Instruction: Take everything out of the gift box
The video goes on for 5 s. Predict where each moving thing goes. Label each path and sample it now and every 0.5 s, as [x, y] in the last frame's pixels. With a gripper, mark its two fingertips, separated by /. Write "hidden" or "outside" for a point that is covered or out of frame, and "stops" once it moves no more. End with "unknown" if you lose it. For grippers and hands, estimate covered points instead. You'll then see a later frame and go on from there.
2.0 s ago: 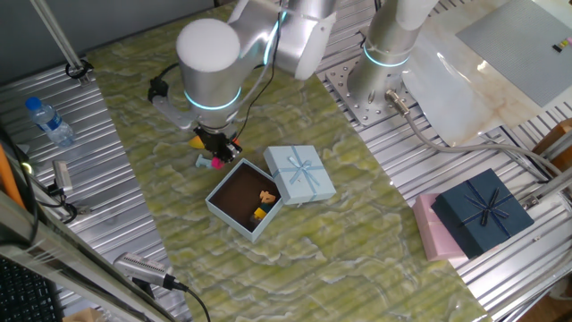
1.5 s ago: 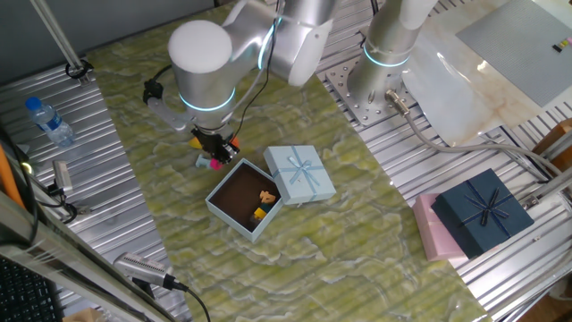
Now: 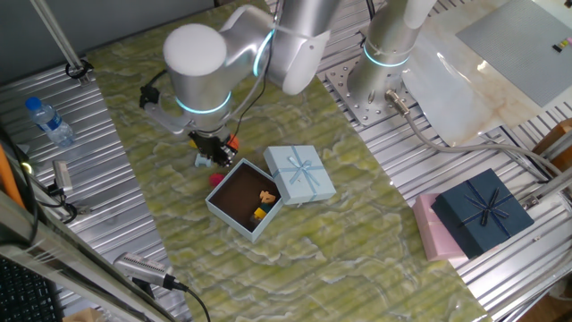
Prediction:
gripper: [219, 163]/[213, 159] [224, 161]/[214, 155] [224, 161]/[214, 155] [224, 162]/[214, 155] [224, 162]/[214, 155] [238, 167]/[226, 158] [252, 165]/[247, 160] [251, 173]/[246, 168] [251, 175]/[246, 170] [251, 176]/[246, 171] [248, 180]/[248, 179]

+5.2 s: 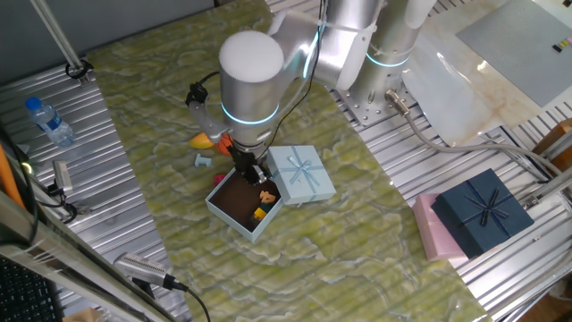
gripper: [248, 180]/[248, 180] [251, 189]/[251, 189] [254, 192]/[251, 189] [255, 192]/[250, 187] [255, 192]/[249, 188] [255, 193]/[248, 189] [261, 197]/[244, 186] [260, 197]/[243, 187] [254, 210]/[240, 202] [253, 204]/[239, 197] [249, 211]/[236, 204]

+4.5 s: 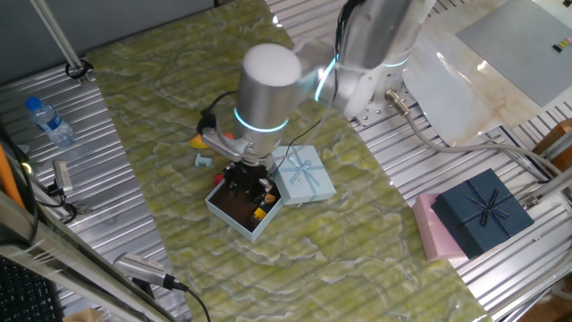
gripper: [251, 204]/[238, 197] [249, 211]/[236, 205] [251, 209]/[238, 202] [252, 209]/[239, 202] [254, 214]/[241, 207] [255, 213]/[242, 206] [255, 215]/[243, 207] [256, 215]/[243, 208] [254, 214]/[241, 207] [249, 211]/[236, 205] [246, 206]/[233, 198]

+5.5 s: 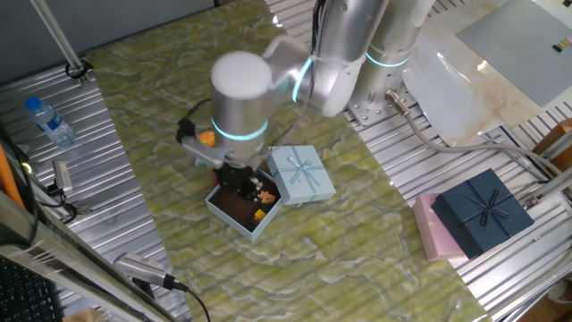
gripper: [245, 201]/[232, 194] [248, 206]/[235, 200] [252, 208]/[239, 202] [258, 210]/[241, 201] [258, 213]/[240, 203] [255, 212]/[243, 205] [255, 214]/[243, 207] [255, 215]/[242, 208] [250, 213]/[238, 206] [243, 214]/[230, 207] [243, 203]/[229, 196]

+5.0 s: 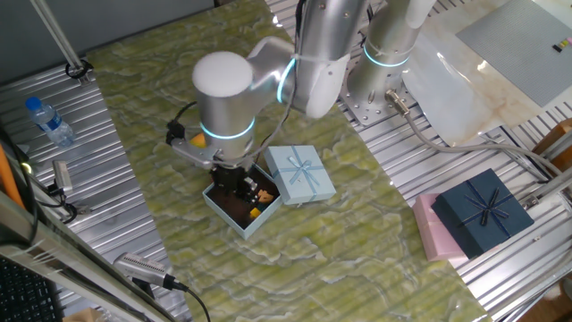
gripper: [243, 204]/[228, 197] [250, 206]/[231, 196] [249, 207]/[236, 200] [250, 209]/[238, 202] [252, 209]/[239, 202] [252, 210]/[239, 203] [249, 209]/[236, 202] [247, 208]/[234, 200] [244, 206]/[232, 199] [239, 203]/[227, 196] [240, 196]/[227, 189]

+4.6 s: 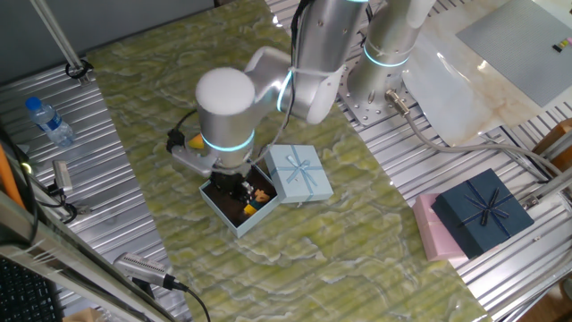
gripper: [239, 201]/[226, 194] [241, 196]/[228, 189] [249, 196]/[236, 190] [254, 202]/[238, 193] [257, 203]/[237, 193] [256, 205]/[237, 195] [257, 209]/[238, 199] stops

